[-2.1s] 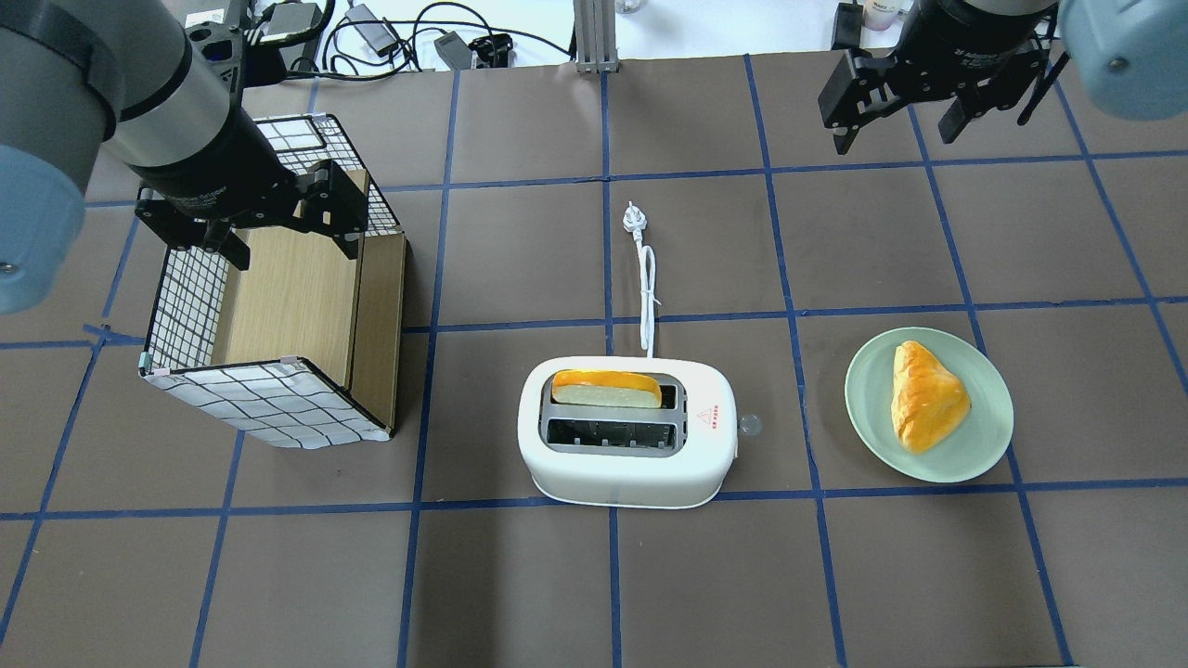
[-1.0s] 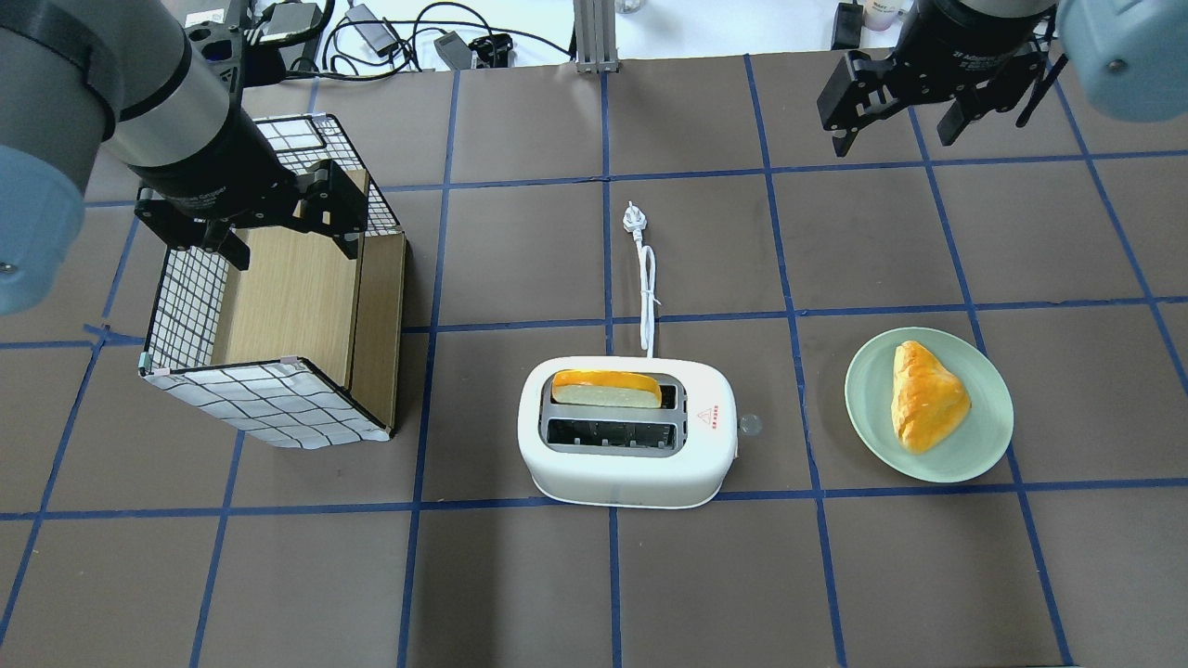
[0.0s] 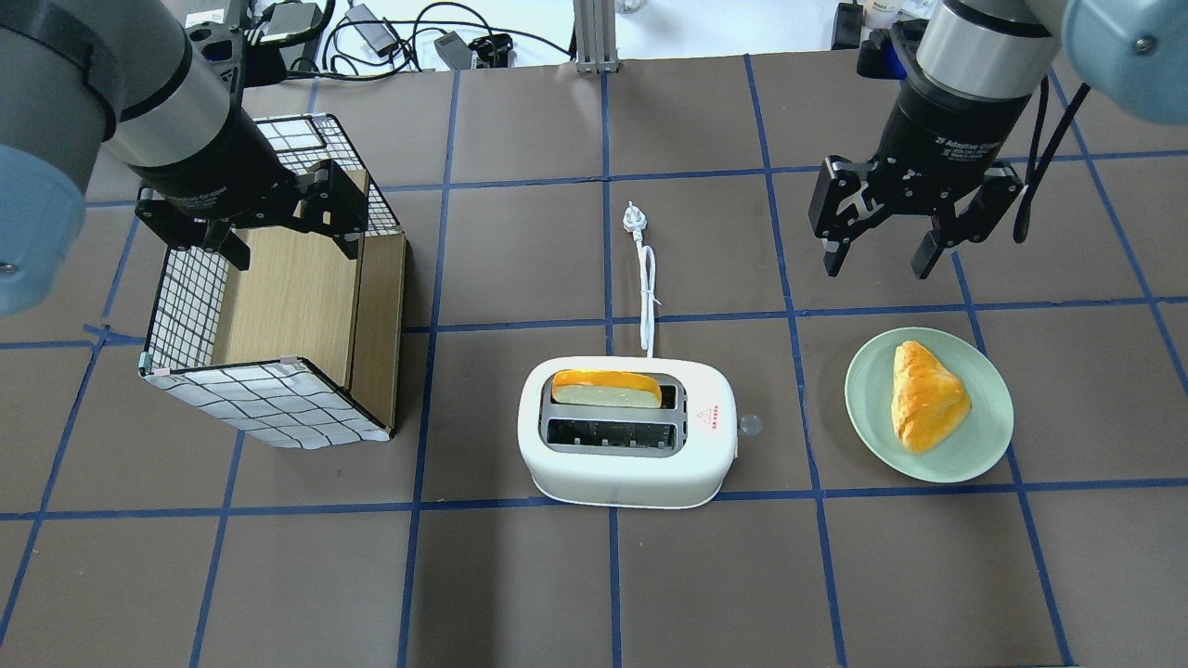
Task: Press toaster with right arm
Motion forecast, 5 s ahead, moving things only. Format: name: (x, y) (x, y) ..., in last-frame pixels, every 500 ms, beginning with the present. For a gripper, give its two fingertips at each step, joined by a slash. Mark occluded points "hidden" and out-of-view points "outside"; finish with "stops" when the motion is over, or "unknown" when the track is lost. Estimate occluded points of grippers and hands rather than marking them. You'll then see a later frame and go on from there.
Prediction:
robot's right gripper: (835, 266)/(917, 267) (829, 329)/(847, 331) (831, 352)/(832, 352) (795, 386)/(795, 386) (763, 404)/(764, 404) (767, 404)/(767, 404) (758, 405)/(759, 405) (758, 404)/(758, 405) (756, 412)/(756, 413) (753, 434)/(753, 434) (751, 434)/(751, 434)

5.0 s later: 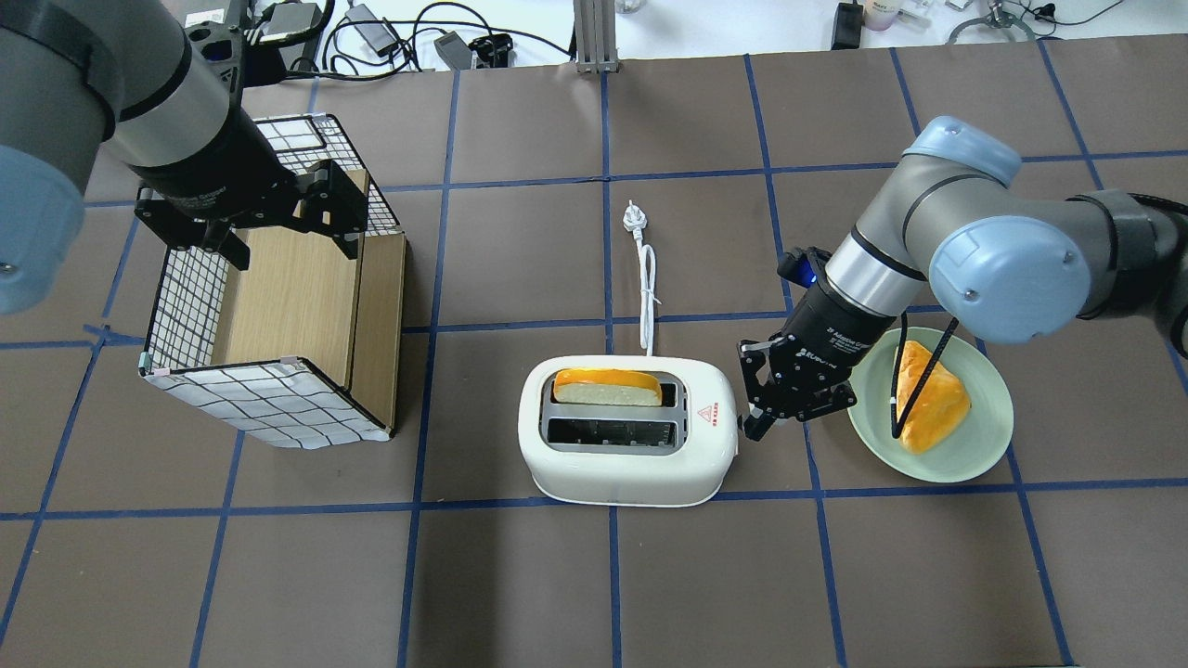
robot's right gripper: (751, 435)/(751, 435) (748, 430)/(748, 430) (743, 442)/(744, 443) (745, 438)/(745, 438) (747, 409)/(748, 409) (753, 382)/(754, 382) (769, 339)/(769, 339) (802, 273)/(818, 278) (822, 214)/(890, 222) (857, 164)/(932, 158) (852, 168)/(931, 153)

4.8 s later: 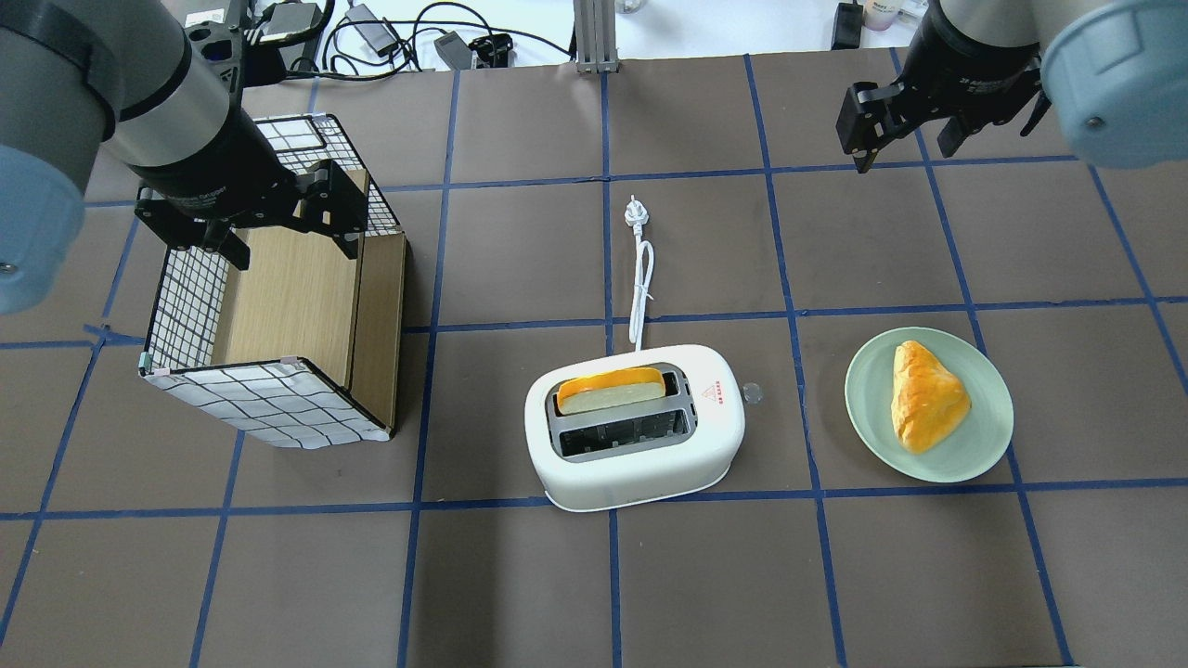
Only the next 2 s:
robot's right gripper: (864, 163)/(942, 149) (835, 168)/(928, 154) (825, 169)/(926, 161) (825, 183)/(926, 176) (834, 183)/(937, 175)

